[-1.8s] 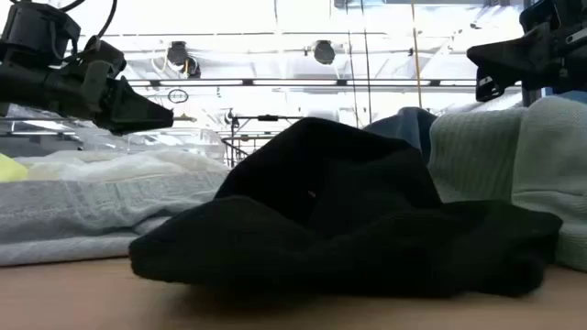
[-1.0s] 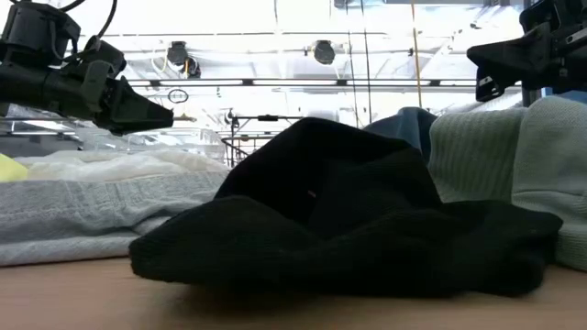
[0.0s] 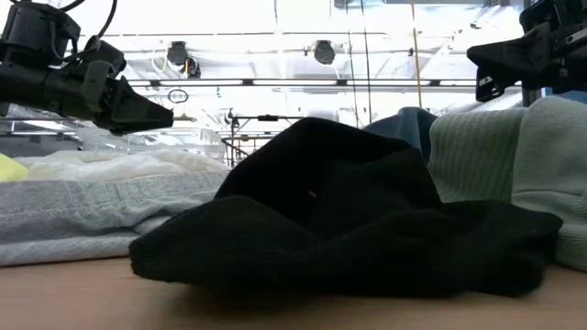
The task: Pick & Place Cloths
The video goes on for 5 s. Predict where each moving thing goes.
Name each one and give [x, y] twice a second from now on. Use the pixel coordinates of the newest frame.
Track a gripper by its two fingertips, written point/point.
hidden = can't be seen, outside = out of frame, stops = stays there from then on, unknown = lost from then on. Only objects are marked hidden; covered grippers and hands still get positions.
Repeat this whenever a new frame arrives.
robot's right gripper: [469, 65]/[469, 66] [469, 65]/[469, 66] [469, 66]/[469, 66] [469, 65]/[469, 65] [469, 64]/[469, 64] [466, 67]/[466, 67] [477, 56]/[476, 56] [450, 59]/[436, 66] [435, 102]/[409, 103] [428, 139]/[405, 136] [405, 152]/[396, 150]

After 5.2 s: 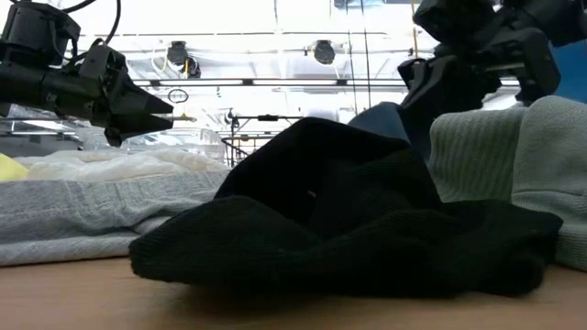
blue sock: [391, 134] [351, 82] [337, 59] [327, 54] [314, 53] [318, 53] [322, 56] [310, 61] [297, 64] [266, 62] [221, 58]
robot's left gripper: [174, 124]/[173, 109] [176, 116]/[173, 99] [177, 69]/[168, 48] [173, 25]/outside outside outside outside outside [296, 19]/[296, 19] outside outside
robot's right gripper: [390, 137]/[389, 137] [354, 34]/[354, 35] outside outside outside outside outside outside outside outside [312, 21]/[313, 19]

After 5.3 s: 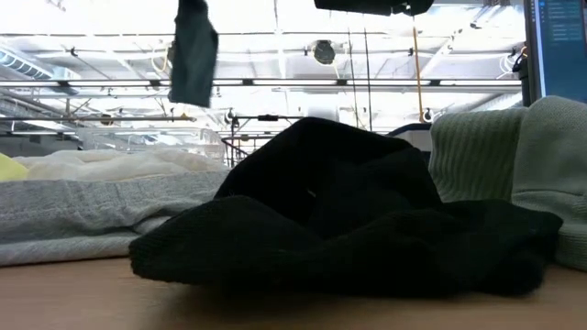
blue sock: [194, 55] [186, 78] [174, 119] [171, 132] [168, 146] [169, 150] [165, 150] hidden hidden hidden hidden
robot's left gripper: outside [183, 33]/[183, 33] [182, 82]/[182, 82] [181, 120]/[181, 120] [173, 138]/[173, 138] [172, 139]/[178, 145] [163, 137]/[177, 151] [163, 138]/[175, 153] [165, 117]/[181, 125] [182, 116]/[195, 110] [196, 111]/[203, 102]
robot's right gripper: [315, 18]/[315, 16] [314, 18]/[315, 16] [314, 18]/[315, 16] [314, 18]/[315, 16] [315, 20]/[316, 19] [350, 70]/[344, 68] [393, 60]/[378, 62] [447, 65]/[419, 75] [460, 61]/[427, 75] [565, 54]/[500, 84] [578, 79]/[514, 107]

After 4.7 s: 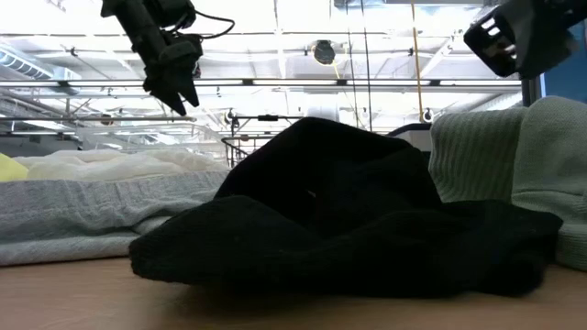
pale green sock: [521, 176] [521, 176] [519, 192] [515, 202] [506, 139] [361, 9] [328, 3] [315, 7] [334, 11] [322, 15] [310, 33]
robot's left gripper: [187, 116]/[197, 107] [207, 104]/[212, 94] [219, 94]/[221, 83] [224, 87]/[224, 74] [233, 73]/[228, 55] [252, 33]/[242, 4] outside outside outside outside [307, 36]/[307, 36]
robot's right gripper: [582, 69]/[516, 98] [568, 129]/[510, 144] [567, 224]/[508, 218] [543, 255]/[536, 254] [495, 127]/[494, 127] outside outside outside outside outside outside

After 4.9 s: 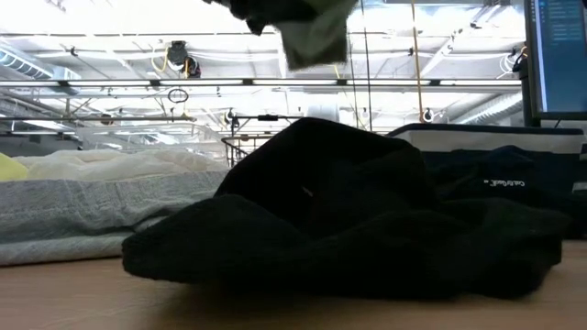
pale green sock: [317, 26] [280, 62] [239, 85] [199, 108] [166, 127] [161, 135] [160, 144] [167, 156] hidden hidden hidden
robot's left gripper: [313, 20]/[313, 19] [276, 64]/[276, 64] [217, 73]/[218, 73] [182, 103]/[182, 104] [167, 124]/[167, 125] [163, 133]/[164, 133] [162, 149]/[164, 150] [160, 151]/[168, 153] [164, 124]/[174, 124] [186, 73]/[191, 67] [191, 44]/[190, 33]
robot's right gripper: outside outside [373, 45]/[366, 44] [405, 61]/[393, 60] [414, 59]/[401, 59] [413, 59]/[401, 59] [413, 59]/[401, 59] [413, 59]/[401, 59] [414, 62]/[401, 62] [410, 67]/[394, 70] [417, 38]/[395, 46]

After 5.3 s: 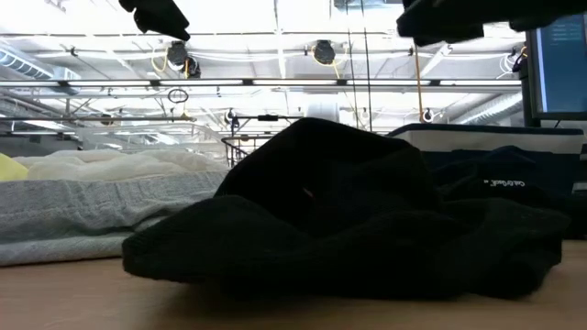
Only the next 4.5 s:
black sock: [343, 224] [343, 224] [348, 224] [352, 224] [371, 202] [376, 75] [357, 21] [349, 21] [338, 19] [332, 25]
robot's left gripper: [191, 40]/[189, 28] [190, 40]/[189, 28] [190, 40]/[189, 28] [190, 40]/[189, 28] [190, 39]/[188, 25] [199, 32]/[193, 16] [250, 1]/outside outside outside outside
robot's right gripper: [419, 50]/[391, 59] [379, 122]/[348, 119] [373, 169]/[328, 155] [349, 236]/[322, 217] [364, 219]/[362, 219] outside outside outside outside outside

